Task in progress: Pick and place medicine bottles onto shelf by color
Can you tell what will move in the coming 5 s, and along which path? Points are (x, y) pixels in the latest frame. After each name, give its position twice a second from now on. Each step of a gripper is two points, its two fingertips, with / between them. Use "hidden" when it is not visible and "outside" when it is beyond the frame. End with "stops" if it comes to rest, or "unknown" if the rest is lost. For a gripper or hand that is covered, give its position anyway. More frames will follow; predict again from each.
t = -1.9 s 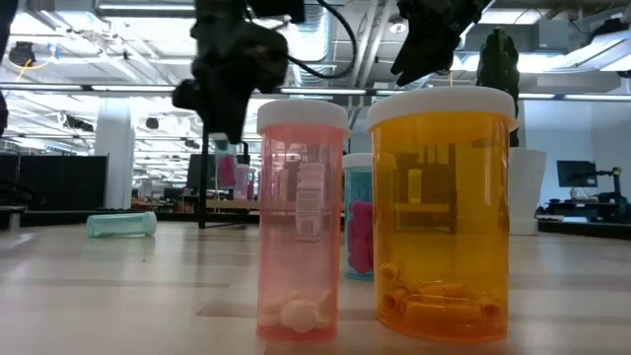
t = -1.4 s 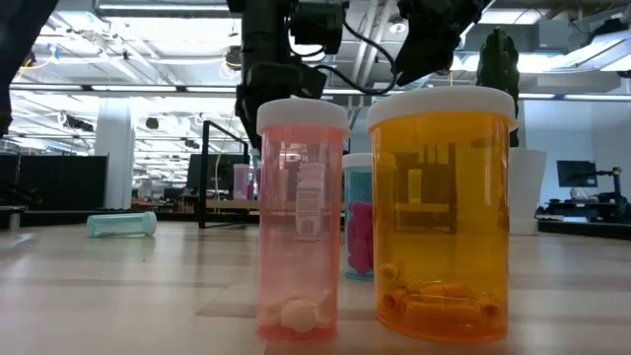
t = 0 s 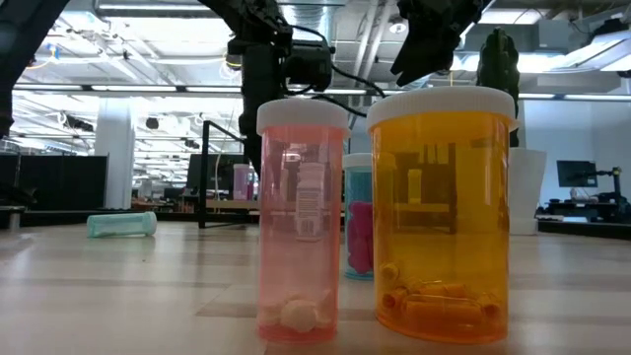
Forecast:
teal bottle with pink pills: hidden hidden hidden hidden hidden hidden hidden hidden hidden (288, 153) (325, 77)
robot's left gripper: (267, 187)/(267, 188) (278, 209)/(276, 212) (275, 222)/(273, 226) (269, 230)/(268, 234) (260, 232)/(259, 236) (254, 222)/(260, 226) (276, 215)/(290, 219) (274, 224)/(285, 229) (278, 217)/(282, 219) (286, 159)/(291, 158) (324, 82)/(328, 79)
robot's right gripper: (391, 72)/(397, 84) (391, 72)/(398, 84) (391, 72)/(398, 84) (391, 72)/(398, 84) (391, 72)/(397, 84) (391, 72)/(398, 84) (391, 72)/(397, 84) (390, 71)/(397, 84) (390, 71)/(397, 84) (388, 69)/(395, 82) (376, 58)/(384, 73)

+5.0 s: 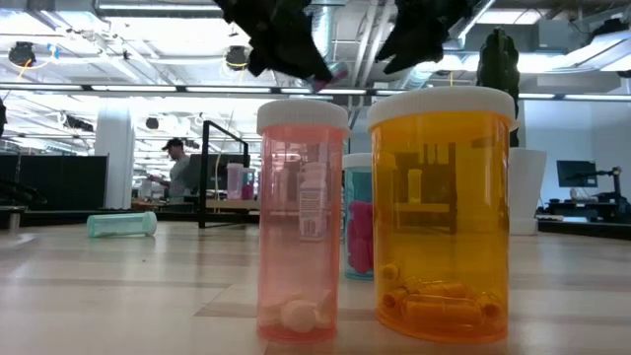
teal bottle with pink pills: (325, 77) (336, 55) (348, 33) (357, 17) (360, 14) (367, 25) hidden hidden hidden hidden hidden
robot's left gripper: (324, 82)/(328, 79) (334, 67)/(338, 63) (339, 48)/(343, 42) (354, 22)/(357, 15) (355, 18)/(359, 12) (354, 21)/(359, 12) (330, 52)/(345, 41) (302, 84)/(319, 76) (300, 87)/(316, 79) stops
robot's right gripper: (376, 58)/(384, 73) (363, 33)/(372, 56) outside/(363, 19) outside/(360, 11) outside/(358, 19) (363, 3)/(359, 17) (379, 75)/(380, 83) (381, 158)/(386, 160) (381, 161)/(386, 161) (374, 157)/(376, 157) (368, 174)/(370, 173)

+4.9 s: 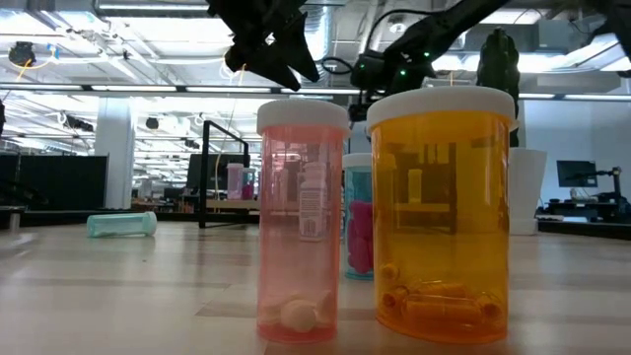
robot's left gripper: (300, 87)/(316, 80) (291, 95)/(306, 90) (291, 95)/(306, 90) (290, 96)/(305, 90) (241, 126)/(255, 120) (151, 122)/(162, 110) (130, 100)/(138, 82) (128, 76)/(136, 43) (102, 54)/(111, 6) (104, 55)/(112, 8) (98, 63)/(104, 18)
robot's right gripper: (370, 172)/(373, 171) (361, 187)/(364, 186) (359, 187)/(362, 185) (359, 174)/(363, 172) (371, 144)/(377, 146) (393, 84)/(396, 92) (526, 48)/(519, 69) (522, 56)/(474, 90) (419, 75)/(377, 102) (363, 123)/(334, 141) (361, 132)/(336, 149)

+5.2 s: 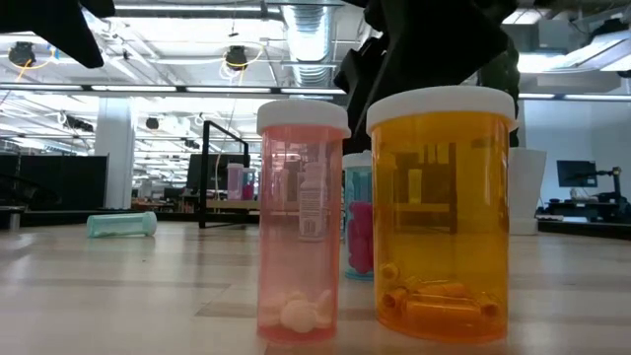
teal bottle with pink pills: (365, 216) (364, 215) (364, 215) (354, 135) (347, 142) (343, 170) hidden hidden hidden hidden hidden
robot's left gripper: (98, 63)/(104, 18) (97, 64)/(104, 18) (97, 63)/(104, 17) (108, 63)/(117, 20) (166, 74)/(187, 43) (215, 104)/(236, 93) (222, 117)/(242, 110) stops
robot's right gripper: (369, 137)/(344, 154) (376, 165)/(355, 179) (372, 175)/(358, 183) (362, 110)/(354, 120) (356, 127)/(358, 131) (338, 167)/(345, 169) (326, 175)/(333, 177) (320, 175)/(328, 176) (318, 174)/(331, 176) (353, 114)/(364, 120) (503, 78)/(501, 92)

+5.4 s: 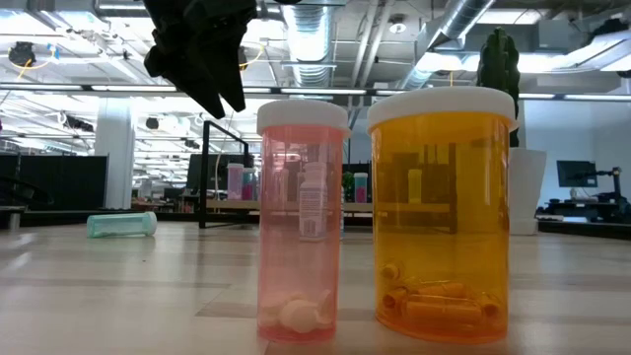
clear container with blue label: hidden hidden hidden hidden hidden hidden hidden (623, 239) (509, 235) (366, 230) (366, 230)
robot's left gripper: (223, 117)/(240, 110) (219, 119)/(234, 111) (211, 116)/(228, 105) (209, 117)/(227, 104) (206, 115)/(222, 103) (189, 106)/(199, 89) (193, 86)/(202, 56) (171, 45)/outside (191, 25)/outside (225, 47)/(247, 2) (246, 151)/(276, 126)
robot's right gripper: outside outside outside outside outside outside outside outside (444, 209)/(478, 225) (417, 197)/(444, 217) (441, 221)/(458, 226)

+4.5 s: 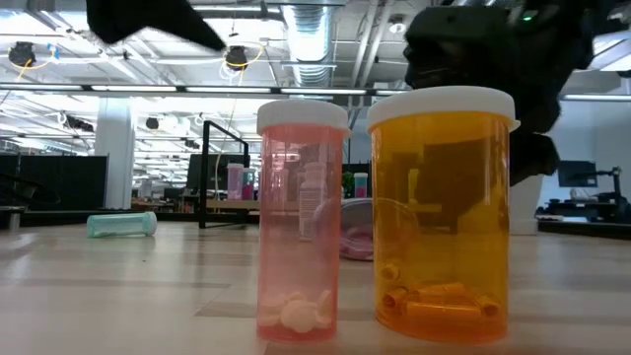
clear container with blue label: (366, 230) (366, 230) (366, 230) (366, 230) (366, 230) (365, 229) (363, 227) (362, 225) (369, 222) (382, 211) (395, 178)
robot's left gripper: (225, 47)/(247, 2) (246, 151)/(276, 126) (232, 174)/(250, 158) (154, 199)/(154, 196) (282, 139)/(295, 94) (273, 187)/(295, 142) (307, 218)/(330, 167) (314, 237)/(345, 192) (316, 237)/(345, 194) (320, 231)/(344, 190) (340, 154)/(356, 114)
robot's right gripper: (417, 197)/(444, 217) (441, 221)/(458, 226) (426, 177)/(440, 190) (503, 161)/(510, 178) (445, 73)/(447, 120) (431, 141)/(452, 187) (391, 182)/(419, 231) (348, 189)/(376, 236) (350, 199)/(371, 234) (366, 198)/(371, 218) (398, 152)/(394, 171)

